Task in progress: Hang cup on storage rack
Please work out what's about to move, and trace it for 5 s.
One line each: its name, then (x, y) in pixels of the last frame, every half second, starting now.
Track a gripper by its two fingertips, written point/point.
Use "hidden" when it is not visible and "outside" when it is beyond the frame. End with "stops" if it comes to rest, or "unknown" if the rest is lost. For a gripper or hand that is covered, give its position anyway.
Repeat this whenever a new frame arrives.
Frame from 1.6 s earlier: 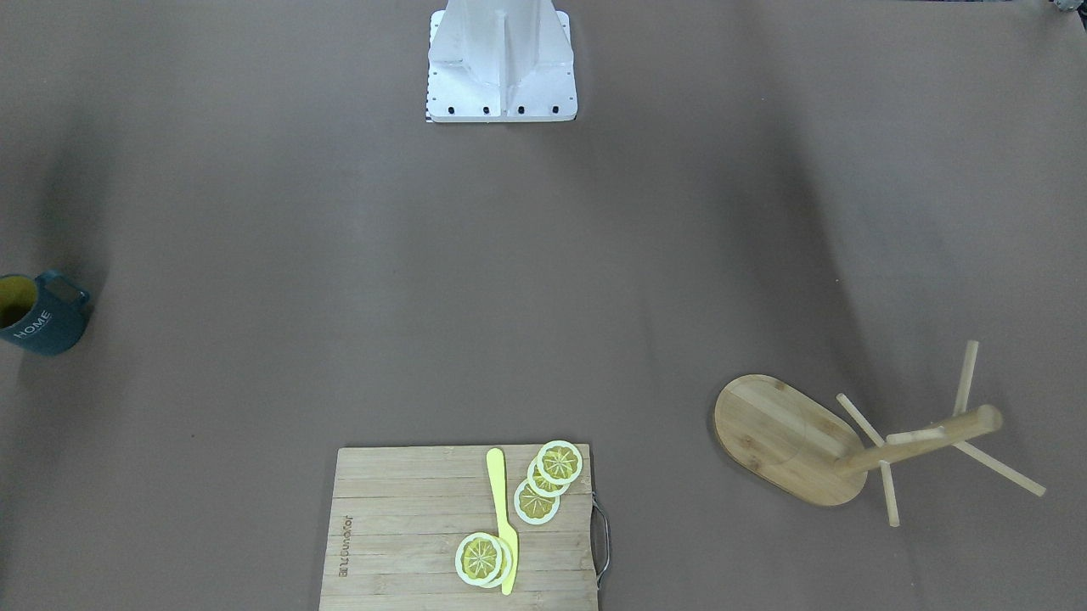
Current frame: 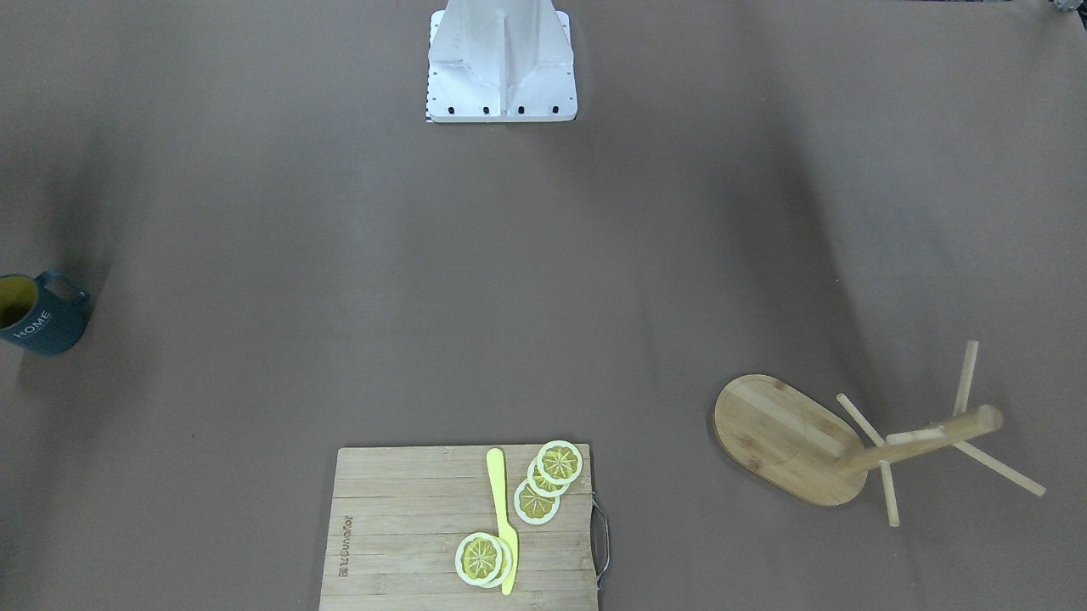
dark teal mug: (41, 314) (41, 314) (41, 314) (41, 314) (42, 313) (66, 311) (202, 301) (338, 292) (432, 285) (500, 279) (508, 277)
robot's right gripper: outside outside outside outside (11, 313)/outside outside (49, 322)/(47, 323) (269, 316)/(266, 317) (428, 289)/(425, 289) (478, 293)/(475, 294) (482, 286)/(479, 286)

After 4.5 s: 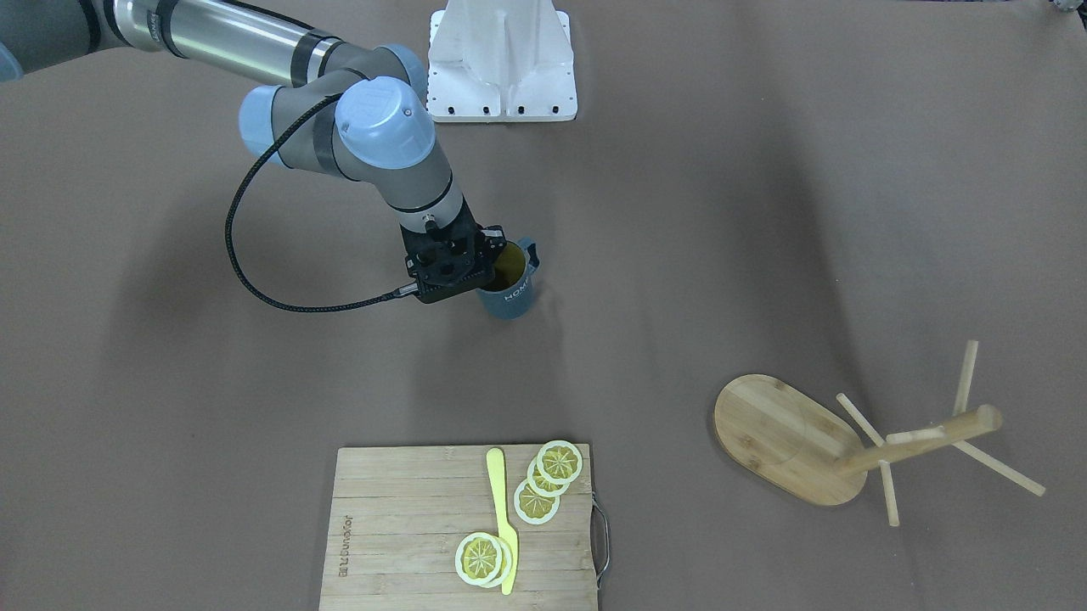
robot's left gripper: outside outside outside/(1065, 274) (1017, 294)/(959, 258) (913, 276)/(859, 231) (785, 260)/(733, 215) (668, 246)/(620, 207) (609, 245)/(567, 208) (579, 250)/(541, 216) (562, 256)/(528, 225) (559, 262)/(527, 233)
robot's right gripper: (479, 292)/(476, 293) (482, 285)/(480, 286) (495, 279)/(474, 285) (494, 283)/(432, 299) (398, 310)/(331, 325) (341, 326)/(272, 339) (234, 353)/(162, 359) outside outside outside outside

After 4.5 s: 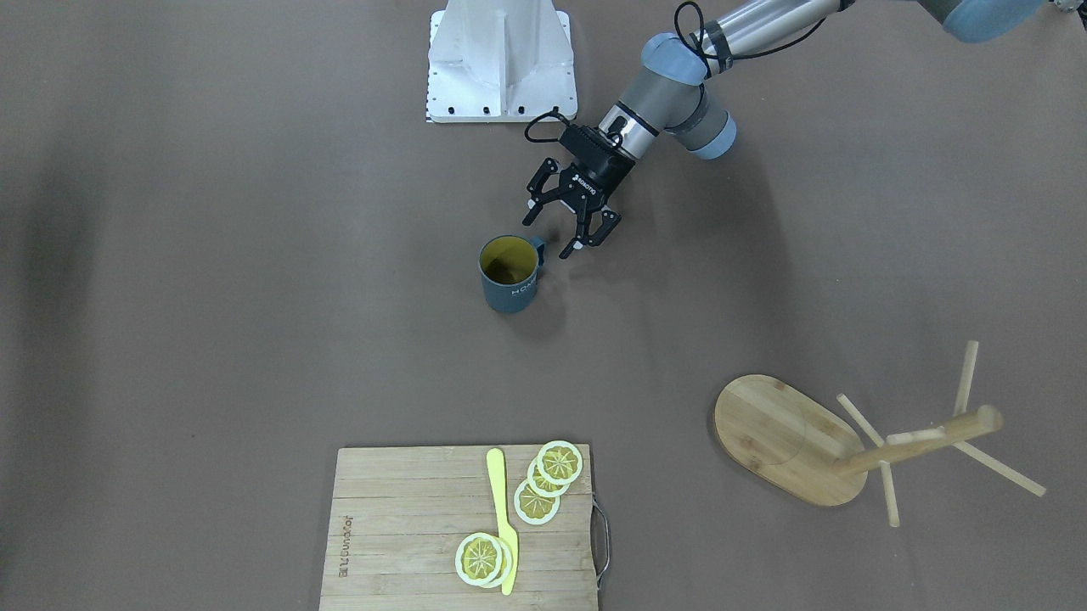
dark teal mug: (511, 273) (511, 273) (511, 272) (511, 272) (574, 307) (645, 347) (715, 380) (785, 407) (852, 433) (872, 438) (892, 444)
robot's left gripper: (561, 257)/(527, 226) (558, 264)/(526, 234) (552, 275)/(522, 249) (538, 268)/(529, 260) (537, 265)/(527, 256) (593, 300)/(582, 291) (719, 334)/(715, 331) (786, 367)/(794, 369) (821, 386)/(834, 388) (847, 397)/(864, 401) (866, 401)/(885, 406)

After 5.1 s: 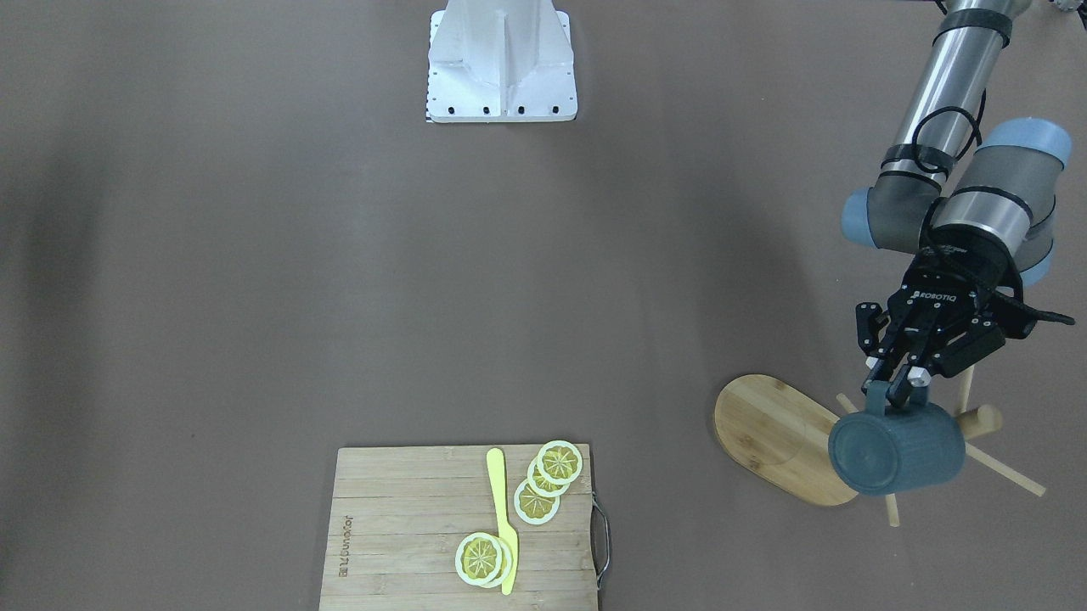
robot's left gripper: (870, 398)/(889, 403) (874, 393)/(893, 398) (853, 376)/(925, 392) (884, 340)/(964, 346) (978, 314)/(1006, 297) outside outside outside outside/(1082, 226) stops

